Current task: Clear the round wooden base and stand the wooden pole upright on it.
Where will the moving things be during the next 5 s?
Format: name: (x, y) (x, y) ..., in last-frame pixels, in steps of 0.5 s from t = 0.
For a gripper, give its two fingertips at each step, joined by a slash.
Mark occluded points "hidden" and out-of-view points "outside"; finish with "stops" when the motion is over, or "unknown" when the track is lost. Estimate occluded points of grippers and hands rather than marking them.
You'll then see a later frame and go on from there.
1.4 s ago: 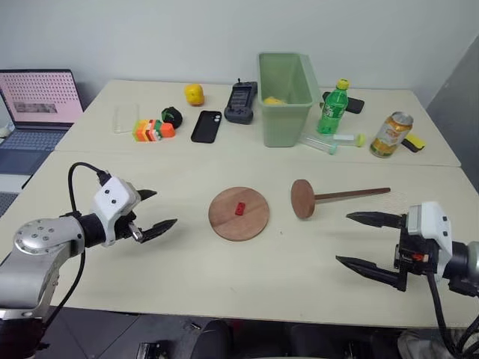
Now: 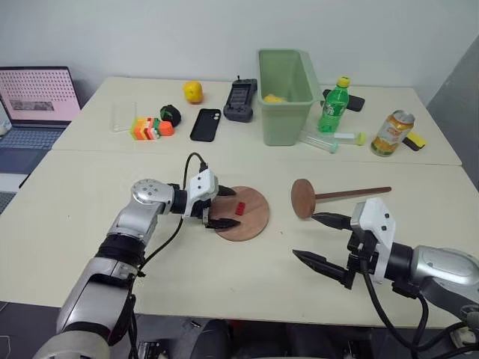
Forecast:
small red toy brick: (240, 209) (240, 209) (214, 200) (123, 171) hidden hidden hidden (92, 202) (92, 202) hidden hidden
wooden pole with disc top: (326, 197) (326, 197) (326, 197) (326, 197) (326, 197) (326, 197) (326, 197) (324, 193) (315, 173) (268, 134) (233, 137)
left gripper: (237, 194)/(241, 223) (244, 199)/(246, 219) (218, 193)/(223, 206) (120, 169)/(133, 172) (120, 178)/(129, 181) (180, 160)/(201, 185) (246, 183)/(252, 219) (253, 190)/(259, 226) (250, 190)/(256, 225) (197, 201)/(203, 235) (188, 201)/(195, 233)
right gripper: (311, 216)/(292, 251) (309, 214)/(290, 249) (299, 210)/(282, 248) (259, 202)/(250, 247) (250, 195)/(246, 241) (288, 177)/(282, 222) (322, 184)/(322, 216) (326, 188)/(330, 203) (317, 172)/(320, 183) (255, 154)/(253, 164) (225, 158)/(221, 165)

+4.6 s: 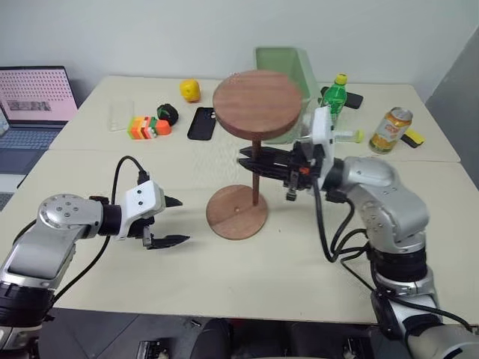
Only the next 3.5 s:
wooden pole with disc top: (257, 126) (228, 140) (224, 138) (219, 141) (221, 144) (221, 146) (224, 146) (225, 145)
left gripper: (183, 204)/(190, 237) (189, 200)/(196, 233) (191, 197)/(198, 230) (194, 199)/(201, 232) (194, 199)/(201, 232) (192, 198)/(200, 231) (195, 198)/(202, 230) (196, 197)/(204, 229)
right gripper: (239, 150)/(237, 160) (221, 159)/(217, 166) (216, 156)/(212, 162) (212, 160)/(208, 167) (214, 164)/(210, 171) (214, 165)/(210, 171) (225, 169)/(220, 183) (239, 175)/(231, 197)

